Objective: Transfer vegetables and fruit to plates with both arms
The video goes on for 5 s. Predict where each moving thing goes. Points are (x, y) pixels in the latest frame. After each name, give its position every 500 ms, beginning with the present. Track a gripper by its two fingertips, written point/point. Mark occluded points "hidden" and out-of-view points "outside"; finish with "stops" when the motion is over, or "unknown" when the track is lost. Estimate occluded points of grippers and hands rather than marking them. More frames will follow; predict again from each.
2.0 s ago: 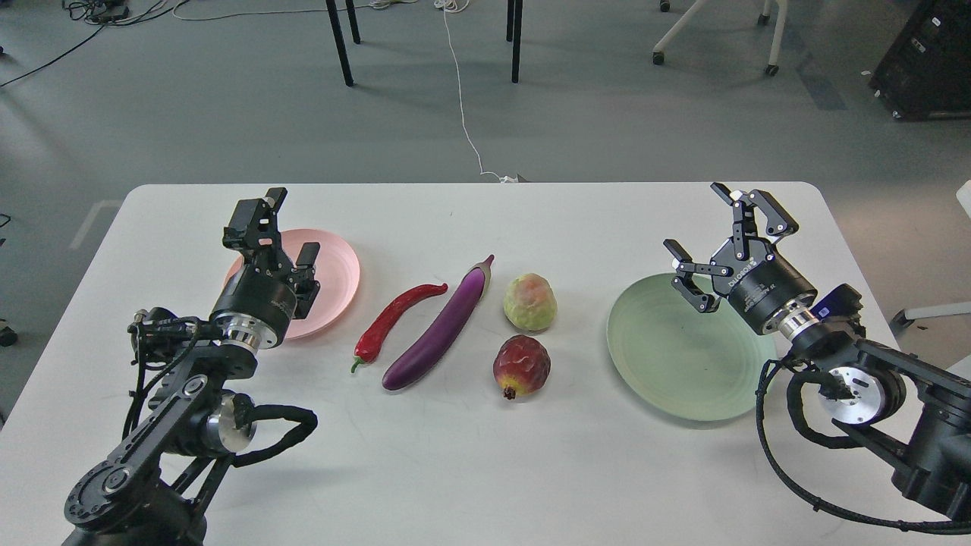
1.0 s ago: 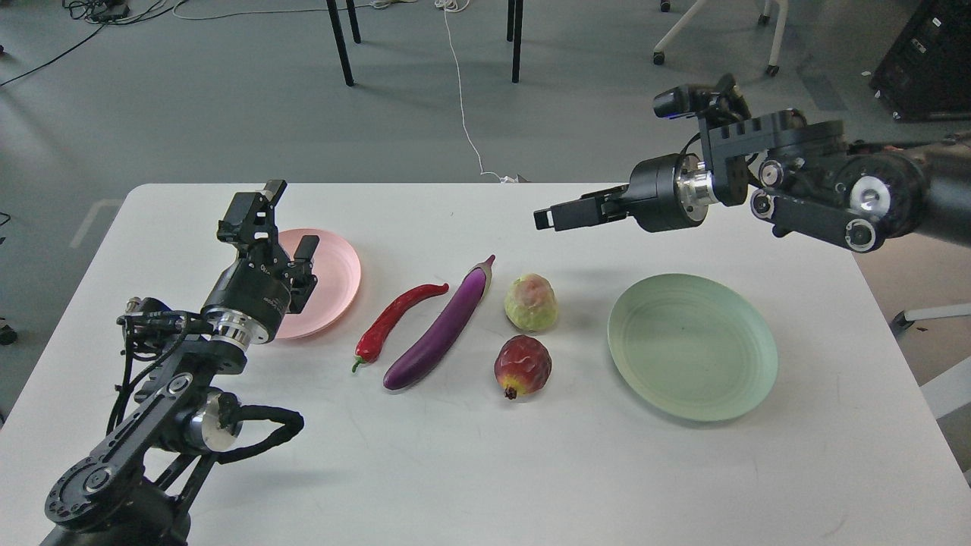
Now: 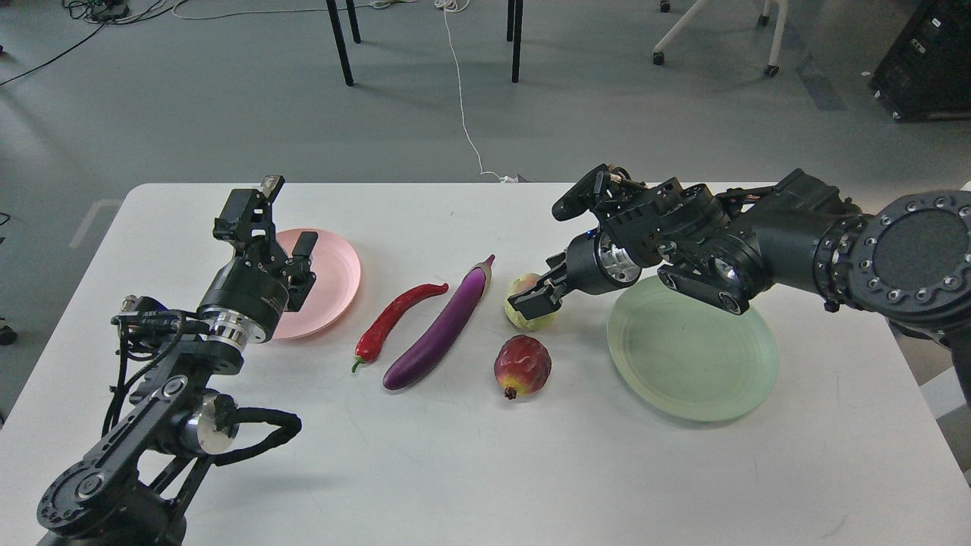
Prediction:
green-pink peach: (529, 302) (528, 300) (528, 295) (567, 280) (637, 291) (681, 301) stops
red pomegranate: (522, 365) (522, 365) (522, 365) (522, 365) (522, 365) (522, 365) (522, 365) (522, 365) (522, 365) (589, 347) (662, 327)
robot's right gripper: (515, 305)/(551, 271) (519, 313)/(551, 284) (524, 307)/(543, 289) (578, 263)/(597, 243) (664, 288)/(684, 269) (673, 316)/(709, 281) (594, 298)/(625, 256) (495, 354)/(525, 312) (499, 373)/(521, 339) (515, 345)/(531, 323) (646, 315)/(663, 293)

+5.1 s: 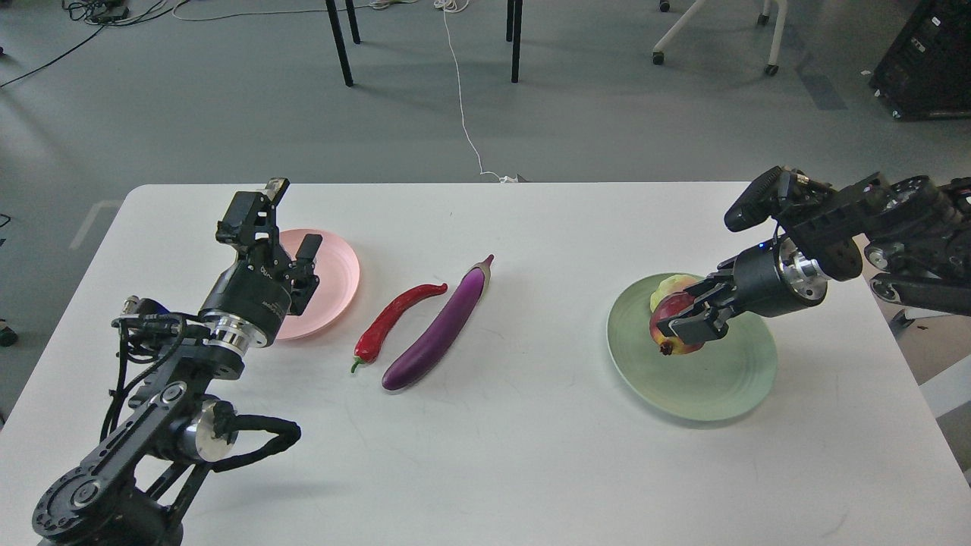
red pomegranate: (678, 323) (699, 350) stops
purple eggplant: (442, 326) (442, 326) (442, 326) (442, 326) (442, 326) (442, 326) (442, 326) (442, 325) (436, 302) (359, 277) (289, 275)
robot's left gripper: (288, 183)/(322, 234) (289, 182)/(323, 233) (283, 177)/(316, 229) (428, 193)/(409, 224) (495, 317)/(454, 285) (457, 329)/(413, 298) (449, 345)/(408, 316) (447, 348)/(429, 335) (466, 337)/(460, 333) (334, 290)/(325, 286) (285, 286)/(258, 278)
robot's right gripper: (667, 329)/(686, 308) (674, 350)/(708, 315) (625, 195)/(654, 220) (767, 163)/(723, 219) (775, 174)/(732, 229) (776, 176)/(733, 231) (776, 182)/(732, 236) (775, 184)/(732, 238) stops

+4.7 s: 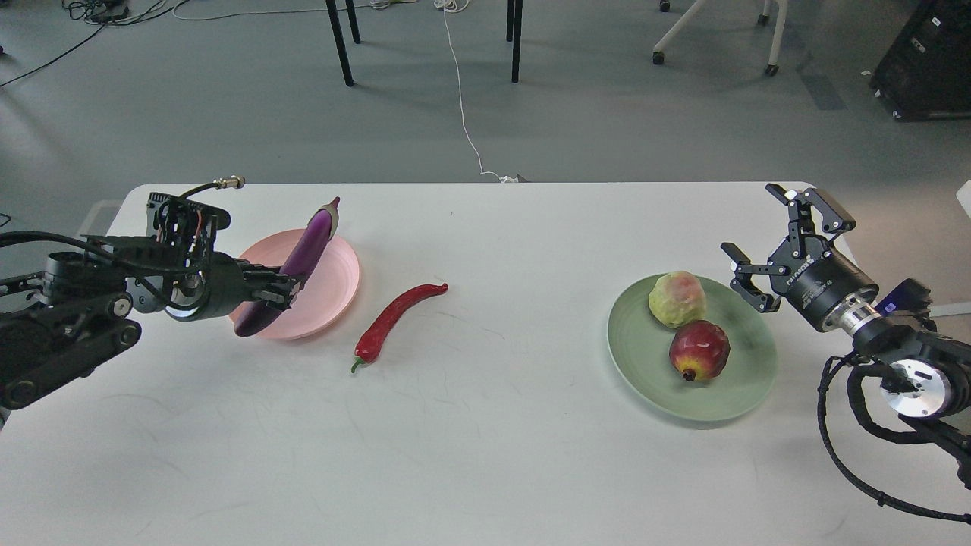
purple eggplant: (291, 271) (287, 277) (282, 283) stops
red chili pepper: (393, 317) (393, 317) (393, 317) (393, 317) (393, 317) (393, 317) (402, 304) (303, 272) (318, 281) (314, 291) (308, 296)
robot's left gripper: (300, 289)/(288, 284) (285, 296)/(247, 286) (282, 287)/(230, 274) (412, 268)/(367, 244) (410, 334)/(373, 306) (401, 338)/(374, 320) (395, 322)/(385, 316) (300, 280)/(288, 276) (327, 296)/(309, 290) (338, 288)/(289, 276) (339, 112)/(349, 167)
robot's right gripper: (769, 188)/(727, 241) (769, 188)/(726, 242) (767, 189)/(724, 242) (769, 188)/(727, 242) (773, 188)/(731, 242) (771, 188)/(729, 242) (768, 189)/(726, 243) (767, 189)/(725, 242) (768, 187)/(726, 241) (767, 188)/(725, 242) (750, 181)/(708, 236)

